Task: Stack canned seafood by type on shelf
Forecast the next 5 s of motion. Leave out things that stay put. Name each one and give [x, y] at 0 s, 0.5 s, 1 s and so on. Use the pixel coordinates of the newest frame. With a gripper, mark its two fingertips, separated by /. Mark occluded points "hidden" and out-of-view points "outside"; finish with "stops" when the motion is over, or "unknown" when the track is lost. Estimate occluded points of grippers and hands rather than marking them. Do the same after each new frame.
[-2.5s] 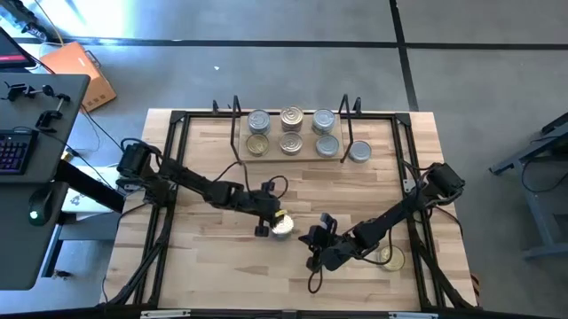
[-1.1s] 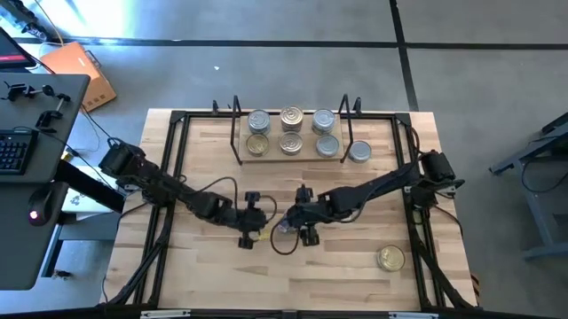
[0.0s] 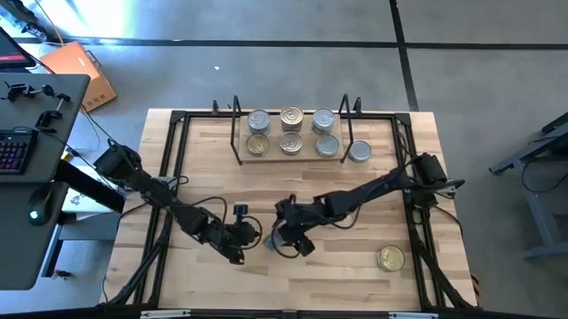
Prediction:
silver pull-tab can: [275, 239] [274, 239] [284, 175] [289, 142] [291, 136] stops
robot's left gripper: [260, 233]/[260, 233] [260, 230]/[260, 230] [242, 219]/[242, 219] [232, 221]/[232, 221] [234, 222]/[234, 222] [234, 222]/[234, 222] [235, 222]/[235, 222] [237, 216]/[237, 216] stops
robot's right gripper: [282, 245]/[273, 228] [278, 247]/[271, 235] [282, 185]/[282, 175] [287, 142]/[288, 133] [287, 144]/[288, 135] [286, 152]/[287, 136] [319, 203]/[323, 186] [376, 257]/[377, 255] [387, 258]/[387, 258] [371, 259]/[371, 259] [324, 246]/[324, 246]

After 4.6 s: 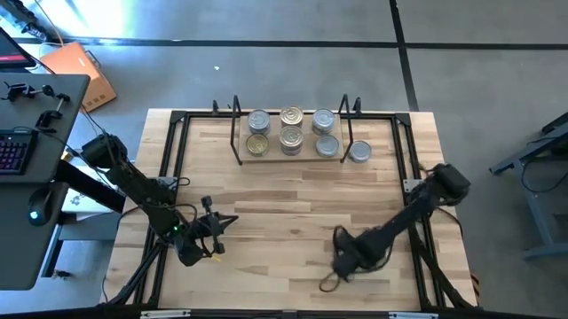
robot's left gripper: [238, 217]/[238, 217] [240, 218]/[240, 218] [240, 218]/[240, 218] [240, 218]/[240, 218] [240, 219]/[240, 219] [248, 216]/[248, 216] [258, 210]/[258, 210] [259, 210]/[259, 210] [257, 211]/[257, 211] [252, 213]/[252, 213] [251, 213]/[251, 213]
robot's right gripper: [356, 259]/[356, 259] [335, 245]/[335, 245] [381, 252]/[381, 252] [376, 251]/[376, 251] [300, 234]/[300, 234] [273, 223]/[273, 223] [288, 236]/[288, 236] [280, 236]/[282, 232] [273, 231]/[275, 220] [272, 233]/[274, 222] [269, 235]/[270, 224]

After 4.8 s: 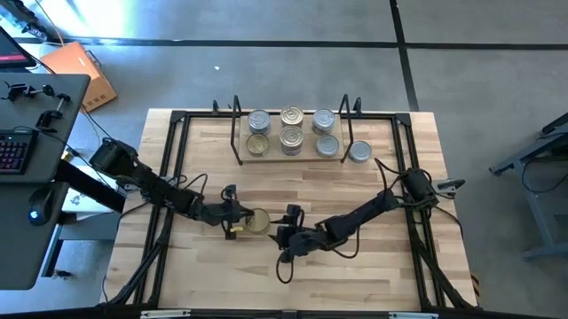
gold-lidded can: [257, 221] [257, 221] [258, 220] [258, 218] [258, 217] [257, 217] [256, 216] [255, 216] [256, 221] [259, 213] [258, 161]
robot's left gripper: [251, 213]/[251, 213] [251, 213]/[251, 213] [252, 211]/[252, 211] [252, 210]/[252, 210] [252, 207]/[252, 207] [252, 209]/[252, 209] [252, 208]/[252, 208] [248, 205]/[248, 205] [248, 206]/[248, 206] [247, 202]/[247, 202] [241, 210]/[241, 210]
robot's right gripper: [269, 235]/[271, 223] [269, 238]/[268, 226] [272, 235]/[266, 223] [266, 228]/[261, 216] [262, 224]/[258, 213] [266, 224]/[264, 213] [269, 226]/[262, 216] [261, 224]/[255, 213] [256, 217]/[254, 211] [265, 216]/[263, 210] [262, 161]/[263, 154]

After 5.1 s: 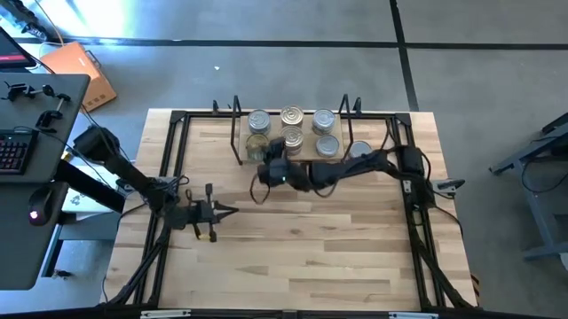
robot's right gripper: [262, 155]/[262, 149] [262, 143]/[262, 136] [260, 146]/[261, 138] [262, 151]/[262, 139] [263, 151]/[265, 138] [262, 150]/[263, 137] [264, 154]/[264, 140] [264, 153]/[266, 139] [265, 159]/[267, 145] [327, 213]/[328, 208] [367, 177]/[367, 177]

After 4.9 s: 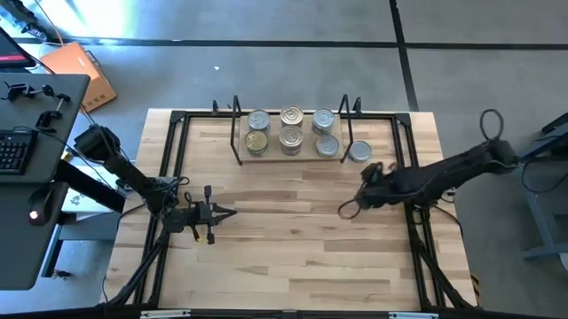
blue-grey can: [359, 152] [359, 152] [359, 152] [349, 169] [334, 201] [288, 225] stops
robot's left gripper: [237, 213]/[237, 213] [238, 209]/[238, 209] [238, 209]/[238, 209] [238, 209]/[238, 209] [239, 210]/[239, 210] [254, 219]/[254, 219] [277, 221]/[277, 221] [291, 211]/[291, 211] stops
robot's right gripper: [368, 185]/[368, 185] [362, 157]/[362, 157] [364, 152]/[364, 152] [360, 171]/[360, 171] [344, 206]/[344, 206] [292, 229]/[292, 229] [298, 219]/[298, 219] [300, 231]/[300, 231] [294, 235]/[294, 235] [292, 244]/[293, 231] [293, 242]/[293, 228]

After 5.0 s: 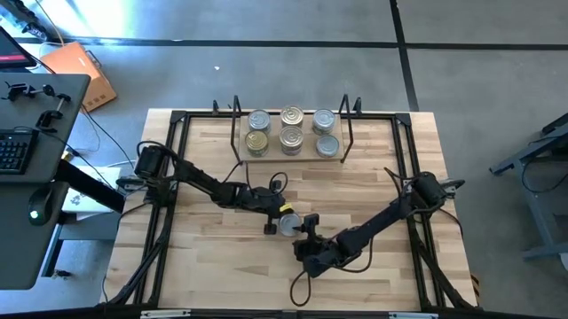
blue-grey can: [290, 224] [290, 224] [297, 189] [304, 177] [306, 176] hidden [288, 223] [289, 222] [290, 221] [287, 222] [281, 222]
robot's left gripper: [289, 214]/[289, 214] [289, 214]/[289, 214] [285, 213]/[285, 213] [284, 215]/[284, 215] [267, 215]/[267, 215] [262, 222]/[262, 222] [267, 222]/[267, 222] [278, 218]/[278, 218] [283, 210]/[283, 210] stops
robot's right gripper: [293, 242]/[293, 228] [293, 245]/[293, 230] [295, 243]/[295, 229] [307, 224]/[311, 210] [307, 191]/[309, 182] [306, 186]/[306, 185] [291, 213]/[291, 213] [301, 228]/[301, 228] [302, 228]/[302, 228] [300, 224]/[300, 224] [295, 240]/[295, 240]

